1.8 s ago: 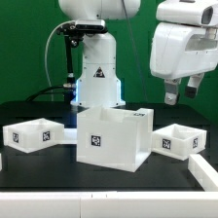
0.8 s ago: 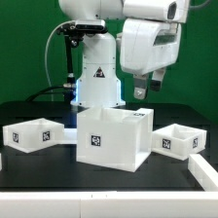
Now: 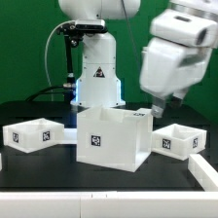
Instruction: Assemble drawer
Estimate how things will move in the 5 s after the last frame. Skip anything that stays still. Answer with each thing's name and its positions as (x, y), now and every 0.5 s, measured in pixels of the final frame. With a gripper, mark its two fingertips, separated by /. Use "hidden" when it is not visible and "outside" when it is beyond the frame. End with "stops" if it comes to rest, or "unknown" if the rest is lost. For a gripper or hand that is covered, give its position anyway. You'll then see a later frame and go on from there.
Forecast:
gripper: (159, 114)/(173, 107) (169, 122)/(183, 110) (158, 137)/(171, 124) (157, 152)/(167, 136) (157, 156)/(160, 137) (150, 149)/(153, 138) (149, 153)/(155, 141) (137, 156)/(149, 147) (133, 160)/(145, 151) (130, 157)/(143, 150) (122, 154)/(136, 146)

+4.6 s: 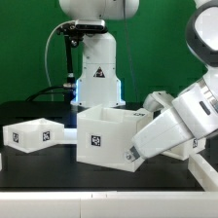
gripper: (130, 157)/(143, 150) (120, 153)/(134, 145) (119, 154)/(130, 147) (124, 151)/(125, 151) (125, 151)/(125, 151) (108, 154)/(121, 151) (108, 157)/(126, 152) (104, 156)/(127, 153) (98, 157)/(126, 151) (98, 155)/(125, 149) (100, 157)/(123, 151)

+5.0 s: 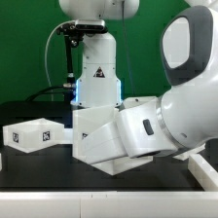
large white drawer housing: (112, 139) (113, 137) (112, 135) (112, 132) (128, 141) (127, 142) (129, 144) (129, 145) (143, 148) (143, 150) (149, 152)
gripper: (100, 157)/(123, 151) (111, 154)/(112, 154) (115, 131)/(117, 131) (112, 125)/(113, 125) (126, 99)/(127, 99) (121, 101)/(122, 101) (129, 100)/(130, 100) (120, 105)/(121, 105) (136, 112)/(137, 112) (134, 114)/(135, 113) (157, 122)/(157, 121)

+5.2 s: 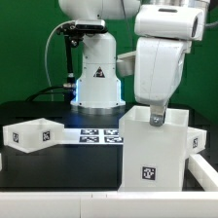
large white drawer housing: (154, 153) (162, 154) (173, 155) (178, 156) (178, 157) (179, 158) (179, 159) stops
gripper: (156, 122)/(157, 122) (166, 124)/(165, 123) (186, 124)/(186, 124) (185, 124)/(184, 124) (196, 126)/(195, 125) (195, 128)/(194, 127) (191, 128)/(191, 128) (193, 133)/(187, 124) (194, 135)/(186, 122) (179, 98)/(169, 91) (174, 92)/(172, 88)

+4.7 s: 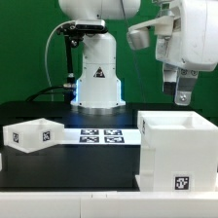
gripper: (179, 101)/(169, 93) (170, 89)/(172, 88) (169, 90)/(175, 89) (171, 95)/(185, 93) (170, 97)/(185, 95) (172, 111)/(185, 107) (176, 118)/(190, 113) (182, 135)/(195, 129) (179, 141)/(189, 136) (180, 138)/(181, 137) (122, 120)/(123, 120)

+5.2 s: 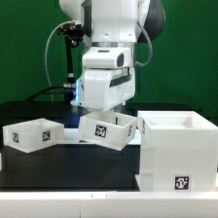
small white drawer with knob: (108, 130) (104, 144) (99, 156) (106, 163) (107, 163) (113, 165) (123, 168) (127, 173) (126, 174) stops
gripper: (113, 125)/(113, 124) (105, 136)/(106, 135) (96, 144)/(96, 143) (97, 149)/(97, 148) (96, 149)/(96, 148) (102, 150)/(102, 149) (113, 153)/(113, 152) (116, 158)/(116, 157) (116, 161)/(116, 160) (117, 161)/(118, 160) (127, 161)/(127, 160)

